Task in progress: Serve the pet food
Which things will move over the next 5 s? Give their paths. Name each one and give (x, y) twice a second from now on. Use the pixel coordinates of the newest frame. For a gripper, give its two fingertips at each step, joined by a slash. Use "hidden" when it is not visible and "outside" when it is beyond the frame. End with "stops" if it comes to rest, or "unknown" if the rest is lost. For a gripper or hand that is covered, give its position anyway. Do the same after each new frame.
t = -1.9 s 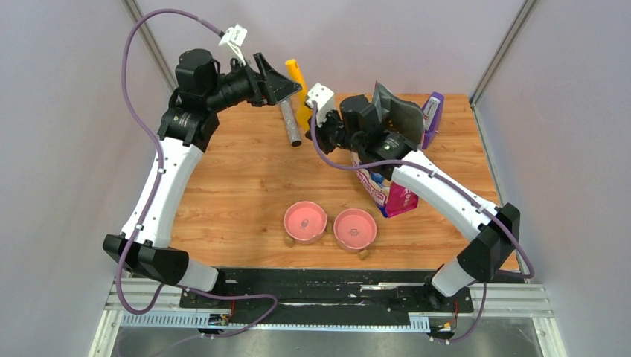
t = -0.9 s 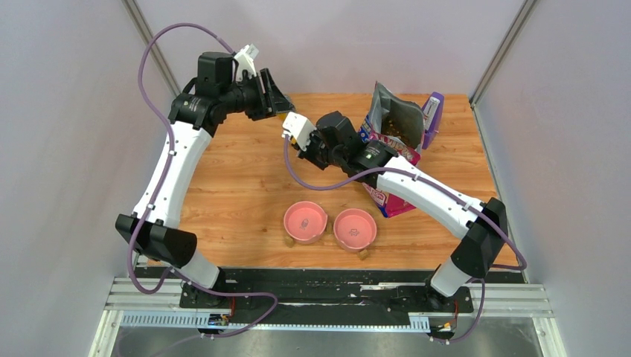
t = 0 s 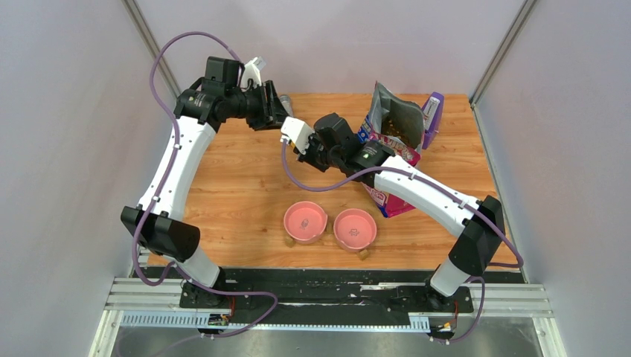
yellow scoop: (290, 134) (290, 134) (292, 125) (285, 105) (289, 104) (292, 105) (296, 104) (307, 108) (265, 131) (282, 140) (299, 139)
pink pet food bag: (390, 152) (390, 152) (390, 152) (390, 152) (390, 152) (401, 151) (408, 149) (380, 148) (353, 164) (355, 161) (356, 160)
robot's left gripper: (286, 126)/(295, 123) (289, 125)/(294, 122) (267, 112)/(273, 110) (262, 96)/(267, 95) (269, 95)/(273, 94) (272, 97)/(277, 96) (274, 96)/(278, 95) (285, 100)/(289, 98) (248, 127)/(253, 125) (255, 140)/(260, 138) (277, 132)/(280, 129)
robot's right gripper: (306, 156)/(306, 155) (305, 157)/(308, 153) (341, 125)/(366, 106) (401, 108)/(433, 110) (415, 124)/(427, 126) (438, 123)/(438, 123) (439, 114)/(440, 114) (385, 114)/(386, 114) (334, 137)/(334, 136) (327, 145)/(328, 145) (352, 122)/(353, 121)

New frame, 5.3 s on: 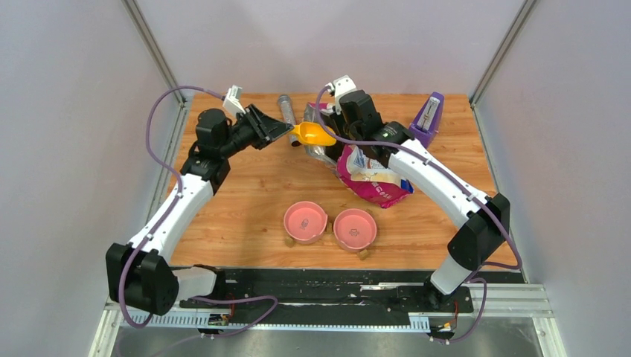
yellow scoop: (311, 133) (319, 152) (308, 156) (322, 156) (319, 152) (315, 147) (312, 143) (310, 138) (310, 139) (311, 161) (321, 193)
pink pet food bag: (357, 161) (354, 164) (352, 165) (352, 165) (355, 163) (358, 162) (361, 161) (364, 158) (368, 156) stops
robot's left gripper: (290, 128)/(293, 126) (305, 147)/(309, 144) (292, 151)/(297, 148) (314, 152)/(318, 149) (321, 148)/(324, 145) (300, 140)/(301, 137) (288, 139)/(289, 135) (285, 135)/(285, 131) (282, 132)/(282, 128) (283, 154)/(282, 151) (300, 187)/(301, 185)
robot's right gripper: (344, 127)/(345, 127) (341, 137)/(342, 136) (340, 139)/(341, 139) (339, 140)/(340, 139) (342, 140)/(343, 139) (353, 134)/(354, 133) (360, 131)/(360, 130) (367, 127)/(368, 127) (372, 125)/(373, 125) (378, 124)/(378, 124) (378, 124)/(379, 124)

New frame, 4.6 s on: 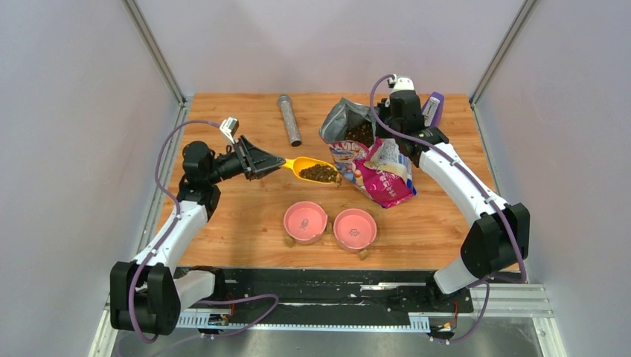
yellow scoop: (312, 170) (324, 201) (331, 207) (335, 210) (334, 209) (331, 206) (332, 176) (336, 138) (340, 126) (350, 138) (360, 139)
robot's left gripper: (285, 163)/(285, 160) (303, 191)/(305, 189) (310, 198)/(312, 196) (315, 195)/(319, 193) (319, 194)/(323, 194) (323, 191)/(327, 192) (323, 169)/(328, 172) (321, 113)/(327, 117) (333, 116)/(338, 117) (344, 130)/(349, 130) (358, 134)/(363, 133)

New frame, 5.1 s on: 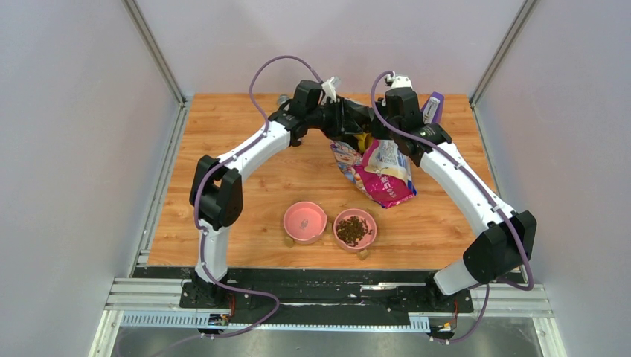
yellow scoop: (361, 139) (355, 136) (350, 132) (341, 130) (333, 128) (329, 148) (331, 196) (333, 210) (335, 210) (336, 192) (325, 118)
robot's left gripper: (358, 134)/(363, 132) (351, 137)/(354, 135) (330, 124)/(332, 121) (314, 123)/(316, 120) (306, 122)/(307, 119) (301, 139)/(301, 136) (303, 182)/(305, 180) (315, 200)/(318, 198) (324, 196)/(328, 197) (323, 187)/(328, 190) (300, 105)/(306, 107)
robot's right gripper: (370, 126)/(371, 126) (370, 127)/(371, 127) (382, 124)/(382, 124) (382, 124)/(383, 124) (382, 124)/(383, 124) (384, 124)/(385, 124) (385, 124)/(386, 124) (385, 125)/(386, 125) stops

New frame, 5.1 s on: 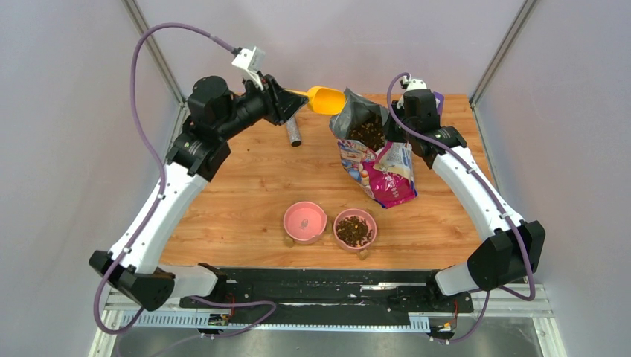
yellow scoop: (322, 100) (347, 118) (353, 125) (359, 131) (365, 138) (356, 129) (347, 121) (339, 119) (329, 118) (319, 167) (304, 196)
robot's left gripper: (302, 95)/(307, 97) (330, 108)/(334, 107) (342, 115)/(346, 114) (348, 125)/(353, 124) (360, 134)/(365, 133) (345, 126)/(348, 123) (325, 114)/(327, 111) (313, 115)/(314, 111) (302, 114)/(302, 110) (291, 157)/(292, 153) (277, 186)/(278, 183)

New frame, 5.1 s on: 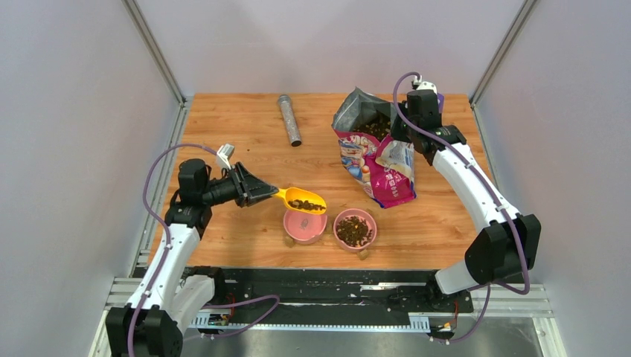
yellow scoop: (302, 200) (285, 215) (281, 206) (287, 174) (321, 126) (336, 122) (340, 136) hidden (346, 136) (338, 129) (326, 126)
pink pet food bag: (375, 150) (375, 150) (375, 150) (375, 150) (372, 151) (367, 154) (361, 157) (364, 156) (366, 155) stops
robot's left gripper: (275, 191)/(277, 188) (264, 204)/(268, 202) (266, 195)/(271, 194) (269, 165)/(274, 165) (306, 108)/(309, 107) (325, 118)/(329, 116) (336, 134)/(341, 133) (353, 138)/(355, 136) (337, 135)/(339, 131) (317, 123)/(318, 119) (299, 120)/(300, 116)
robot's right gripper: (393, 129)/(394, 129) (394, 130)/(394, 130) (395, 130)/(395, 130) (393, 130)/(393, 130) (380, 130)/(381, 130) (359, 135)/(360, 135) (348, 138)/(348, 138) (353, 136)/(354, 136) (357, 135)/(358, 135) (370, 131)/(371, 131) (373, 131)/(373, 132)

